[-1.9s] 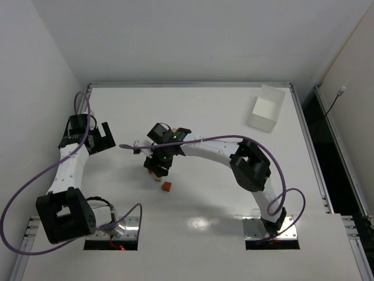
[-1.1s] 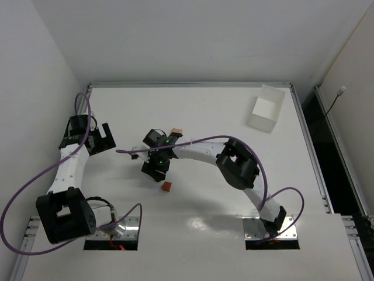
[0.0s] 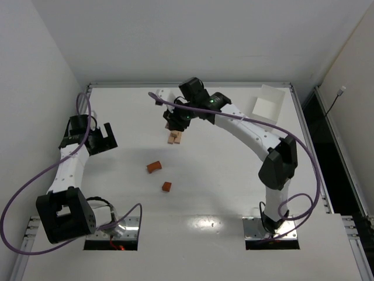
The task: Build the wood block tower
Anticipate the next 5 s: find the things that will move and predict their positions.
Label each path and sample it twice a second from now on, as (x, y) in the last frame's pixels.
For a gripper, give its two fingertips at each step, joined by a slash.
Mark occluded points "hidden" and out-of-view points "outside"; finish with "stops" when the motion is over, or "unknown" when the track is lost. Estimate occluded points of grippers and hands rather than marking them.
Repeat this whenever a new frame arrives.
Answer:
light wood block: (169, 125) (171, 134) (172, 140) (174, 133) (173, 138) (171, 141) (169, 142) (171, 141) (172, 141) (173, 138) (174, 136)
robot's right gripper: (169, 128)/(170, 124) (172, 145)/(174, 142) (173, 142)/(175, 139) (171, 128)/(176, 127) (171, 140)/(175, 139) (169, 141)/(173, 142) (167, 141)/(171, 142) (170, 141)/(173, 141) (171, 140)/(175, 141) (172, 137)/(175, 138) (170, 141)/(179, 142)

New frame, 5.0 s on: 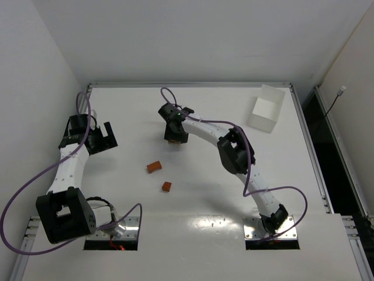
red-brown arch block: (154, 167) (154, 167) (154, 167) (154, 167) (154, 167) (154, 167) (154, 167) (154, 167) (158, 136) (175, 119) (173, 121)
robot's left gripper: (98, 151)/(117, 144) (98, 152)/(117, 145) (93, 151)/(112, 144) (96, 150)/(114, 143) (96, 151)/(115, 144) (96, 152)/(115, 144) (96, 152)/(115, 144) (96, 151)/(115, 144) (95, 152)/(114, 145) (88, 154)/(107, 144) (88, 155)/(107, 145)
robot's right gripper: (170, 141)/(179, 142) (151, 138)/(167, 137) (187, 161)/(191, 145) (161, 146)/(156, 132) (160, 169)/(153, 157) (157, 173)/(152, 162) (155, 171)/(151, 160) (154, 169)/(153, 166) (159, 150)/(159, 147) (170, 117)/(174, 116) (170, 120)/(174, 120)

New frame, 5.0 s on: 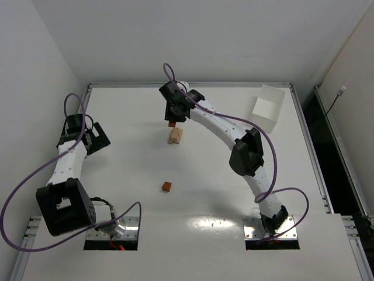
red-brown arch block: (172, 121) (174, 123) (175, 128) stops
robot's left gripper: (88, 155)/(107, 145) (88, 156)/(107, 145) (89, 156)/(107, 145) (89, 155)/(107, 145) (89, 155)/(107, 145) (89, 156)/(108, 146) (90, 156)/(108, 145) (89, 155)/(108, 144) (118, 143)/(137, 143) (157, 167)/(158, 174) (152, 180)/(149, 192)
robot's right gripper: (169, 119)/(174, 120) (172, 121)/(176, 122) (173, 127)/(177, 127) (173, 128)/(176, 129) (173, 130)/(177, 131) (172, 130)/(177, 131) (165, 129)/(177, 131) (169, 125)/(188, 122) (212, 139)/(225, 126) (240, 139)/(257, 124) (251, 138)/(269, 125)

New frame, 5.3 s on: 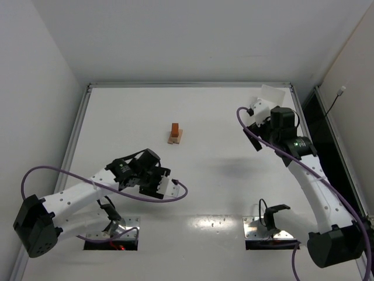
red-brown wedge block: hidden hidden hidden hidden hidden hidden (185, 159) (188, 151) (194, 136) (191, 116) (191, 121)
robot's left gripper: (160, 179)/(157, 190) (168, 183)/(164, 195) (171, 187)/(167, 196) (171, 187)/(168, 195) (167, 185)/(165, 191) (166, 186)/(164, 191) (172, 179)/(172, 180) (187, 145)/(187, 146) (191, 136)/(191, 136) (187, 118)/(187, 118) (187, 123)/(187, 123)
robot's right gripper: (254, 138)/(273, 125) (254, 139)/(273, 126) (253, 140)/(272, 127) (252, 138)/(271, 125) (250, 137)/(268, 124) (248, 137)/(266, 125) (246, 136)/(263, 124) (243, 125)/(262, 113) (224, 131)/(239, 117) (202, 142)/(211, 125) (200, 134)/(210, 114)

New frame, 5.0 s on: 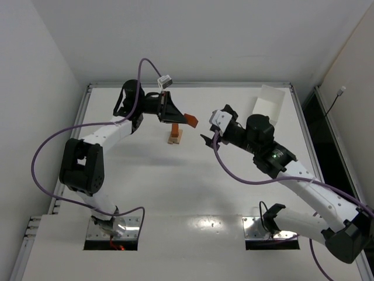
red-brown wedge block: (191, 121) (192, 129) (194, 129) (195, 129) stops
robot's left gripper: (187, 122)/(186, 122) (188, 132)/(188, 131) (189, 131)/(189, 130) (191, 131)/(191, 130) stops
robot's right gripper: (200, 134)/(210, 115) (197, 136)/(204, 117) (190, 143)/(196, 126) (190, 140)/(195, 127) (190, 138)/(195, 128) (191, 137)/(195, 128) (191, 136)/(195, 127) (194, 133)/(198, 125) stops

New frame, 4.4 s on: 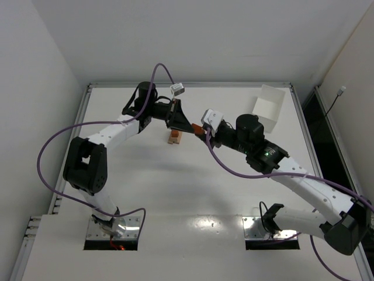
red-brown wedge block: (198, 130) (198, 130) (198, 130) (197, 130) (194, 126) (188, 118) (178, 124) (176, 127) stops
robot's left gripper: (194, 132)/(194, 132) (194, 132)/(194, 132) (194, 132)/(194, 132) (194, 134)/(193, 129) (166, 117)/(168, 110) (110, 118)/(127, 109) (102, 133)/(121, 123) (104, 132)/(122, 122) (106, 131)/(124, 121) stops
robot's right gripper: (195, 134)/(200, 125) (195, 134)/(198, 127) (195, 134)/(197, 129) (195, 134)/(197, 129) (197, 131)/(200, 127) (184, 113)/(188, 112) (173, 124)/(177, 123) stops

